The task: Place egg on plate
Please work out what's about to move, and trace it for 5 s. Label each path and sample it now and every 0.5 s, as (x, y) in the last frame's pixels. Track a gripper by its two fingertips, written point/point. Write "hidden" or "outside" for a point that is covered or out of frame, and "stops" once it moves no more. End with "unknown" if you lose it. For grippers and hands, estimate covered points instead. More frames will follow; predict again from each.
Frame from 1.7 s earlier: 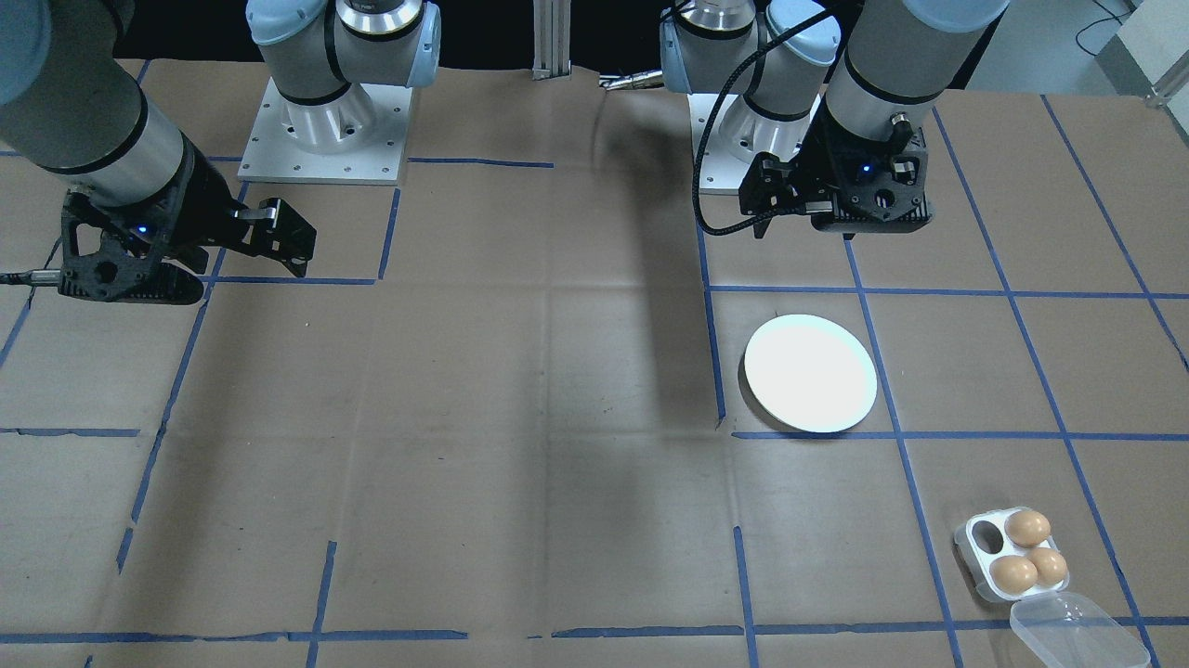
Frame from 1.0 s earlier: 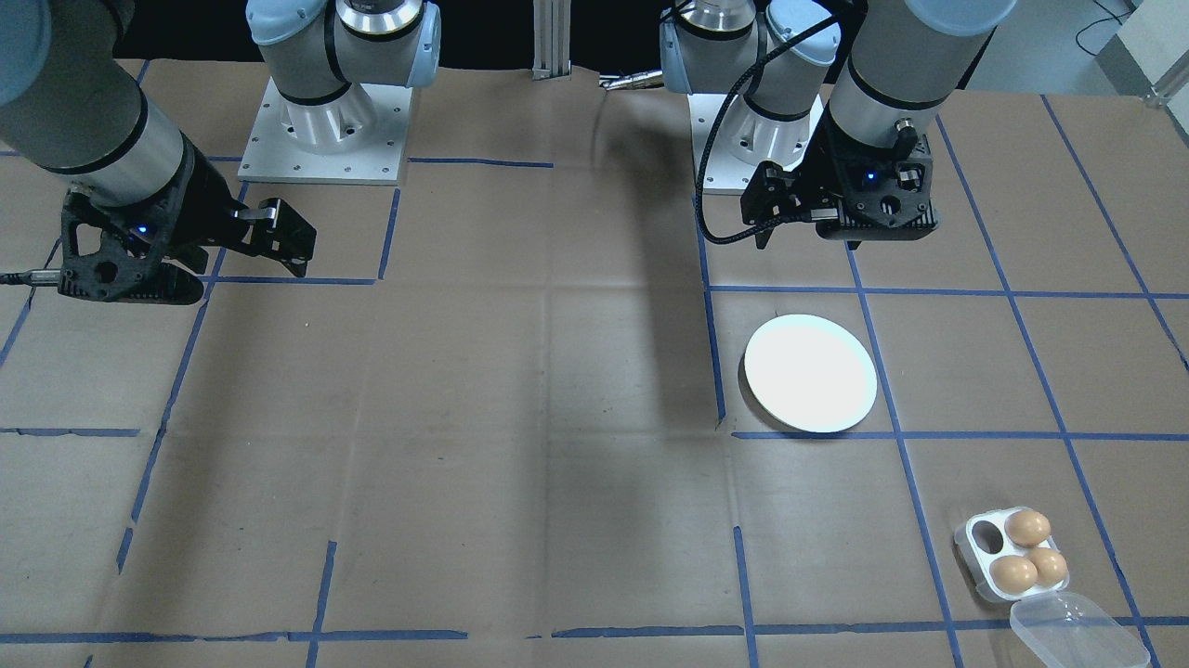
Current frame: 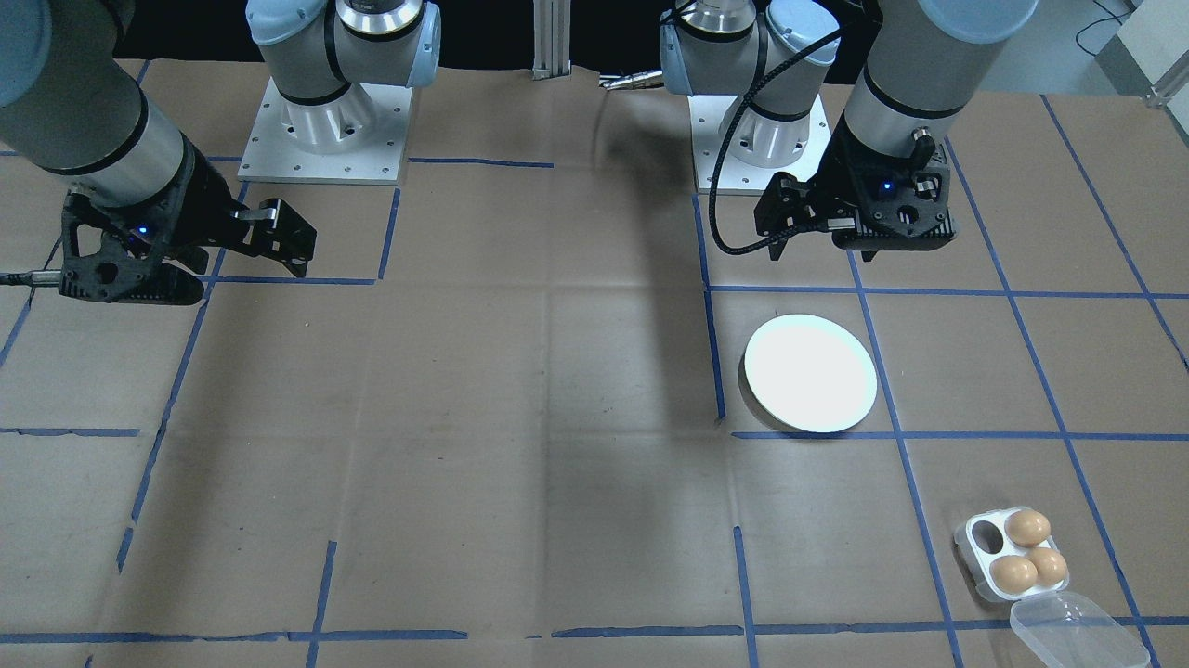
brown egg: (1027, 529) (1027, 529) (1027, 529) (1027, 529) (1027, 529) (1027, 529) (1027, 529) (1030, 528) (1034, 527) (1038, 525) (981, 477)
robot's left gripper: (866, 254)/(781, 253) (953, 306)/(872, 307) (1032, 406)/(958, 416) (1079, 483)/(1008, 492) (1079, 522)/(1013, 530) (1060, 521)/(1000, 529) (1060, 524)/(1004, 531) (1043, 526)/(1014, 529) (1034, 527)/(1026, 528) (1041, 524)/(1041, 524) (1013, 478)/(1013, 478)

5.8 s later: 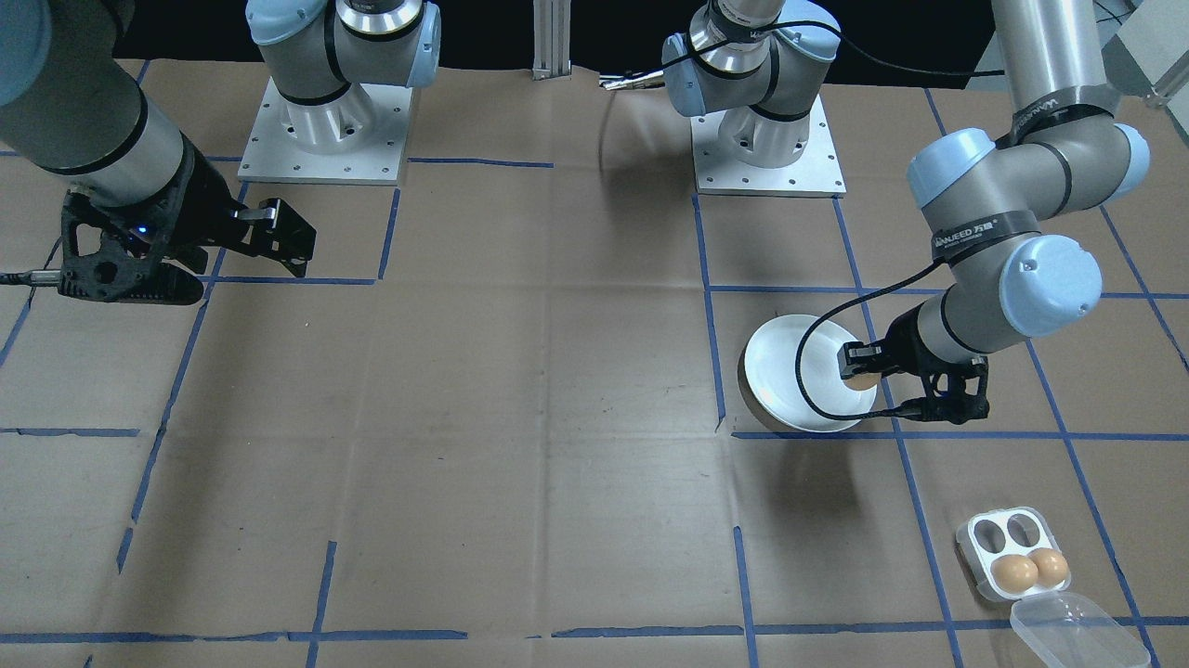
brown egg: (860, 377) (830, 381) (823, 396) (817, 410) stops
brown egg: (1048, 566) (1048, 566) (1048, 566) (1048, 566) (1048, 566) (1048, 566) (1048, 566) (1048, 566) (1049, 565) (1051, 565) (1039, 539)
robot's left gripper: (879, 372)/(848, 373) (877, 360)/(816, 361) (919, 377)/(853, 373) (1015, 459)/(940, 429) (1088, 576)/(1019, 517) (1078, 620)/(1025, 551) (1073, 610)/(1026, 543) (1061, 596)/(1028, 549) (1046, 578)/(1034, 561) (1051, 575)/(1043, 564) (1050, 566)/(1050, 566)

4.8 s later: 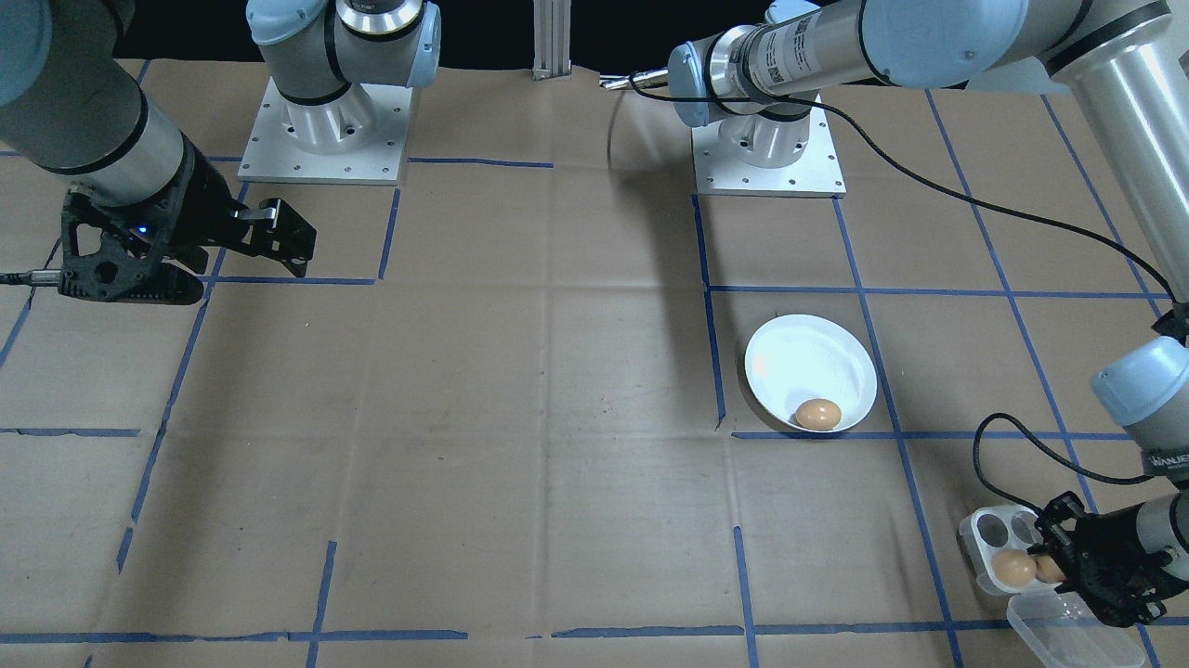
brown egg: (1052, 564) (1023, 510) (995, 455) hidden hidden hidden hidden (793, 390) stops
robot's left gripper: (1050, 570)/(1048, 567) (1056, 557)/(1056, 557) (1028, 489)/(1028, 489) (896, 367)/(896, 366) (869, 370)/(822, 329) (861, 375)/(812, 330) (924, 401)/(863, 356) (1028, 466)/(957, 420) (1072, 554)/(1002, 508) (1060, 583)/(995, 536) (1048, 586)/(988, 542)

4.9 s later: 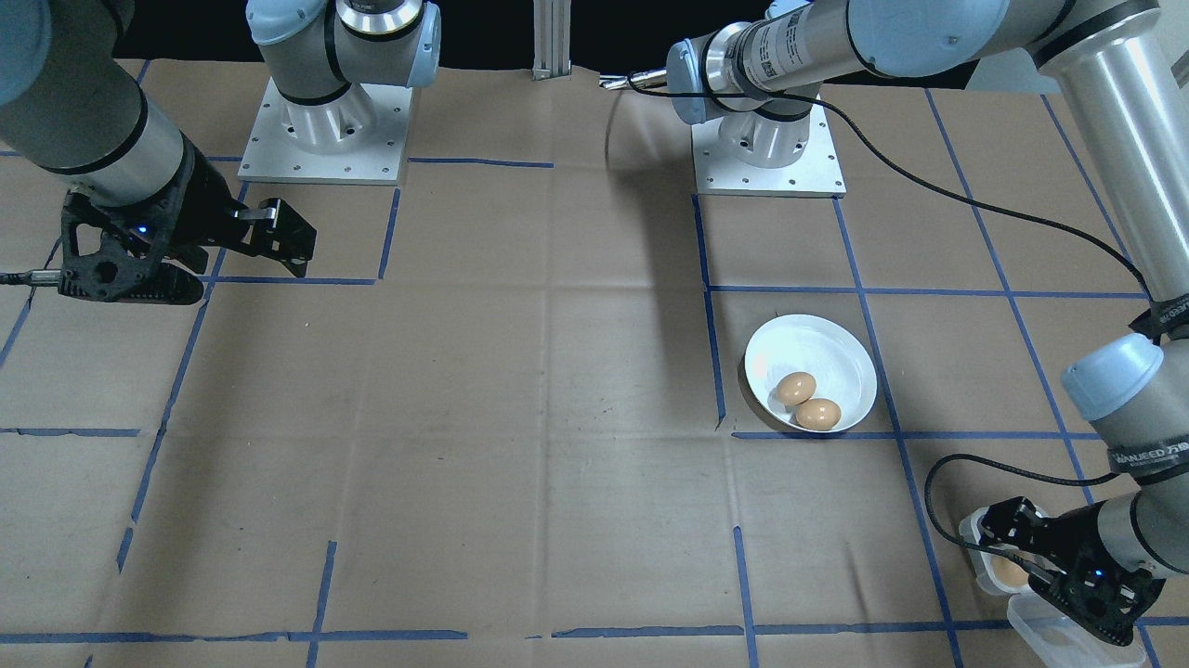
brown egg: (1014, 568) (1014, 568) (1014, 568) (1016, 568) (1020, 568) (1022, 568) hidden hidden hidden hidden (841, 392)
robot's left gripper: (1049, 586)/(989, 542) (1047, 587)/(989, 546) (1046, 590)/(990, 549) (1044, 590)/(995, 555) (1032, 584)/(1003, 563) (1024, 570)/(1024, 570) (1020, 520)/(1020, 520) (935, 412)/(934, 412) (877, 379)/(842, 350) (877, 375)/(826, 334) (907, 343)/(840, 307)

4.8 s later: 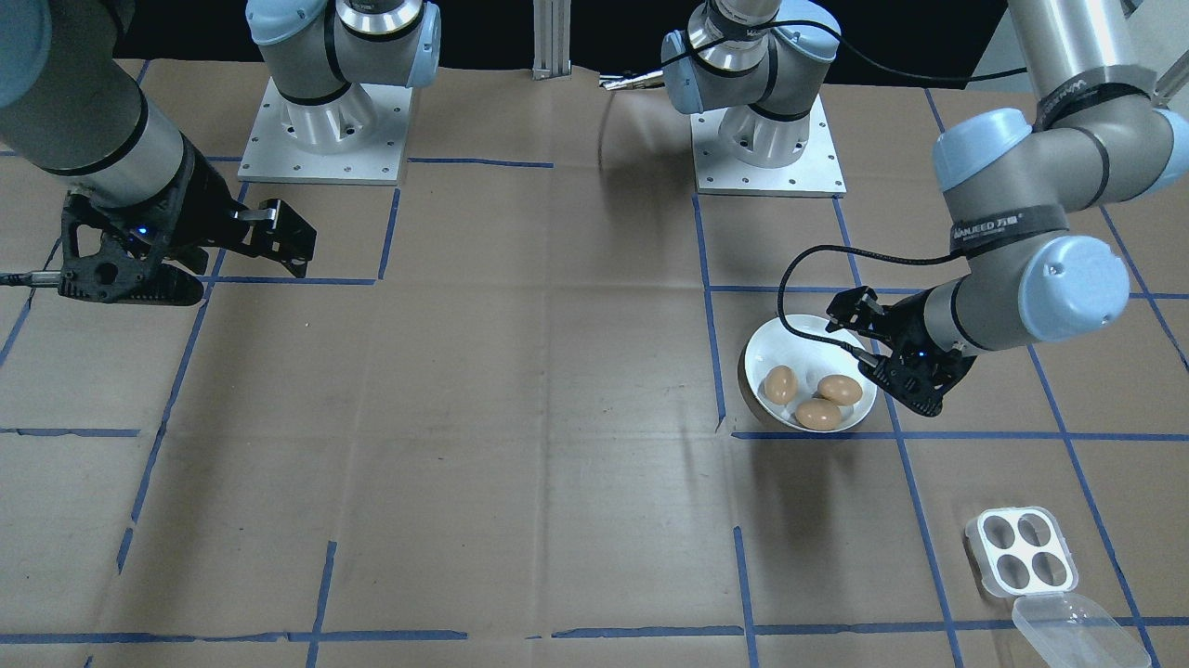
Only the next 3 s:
robot's left gripper: (891, 367)/(834, 326) (891, 300)/(815, 275) (859, 233)/(778, 230) (852, 209)/(768, 210) (849, 213)/(766, 214) stops

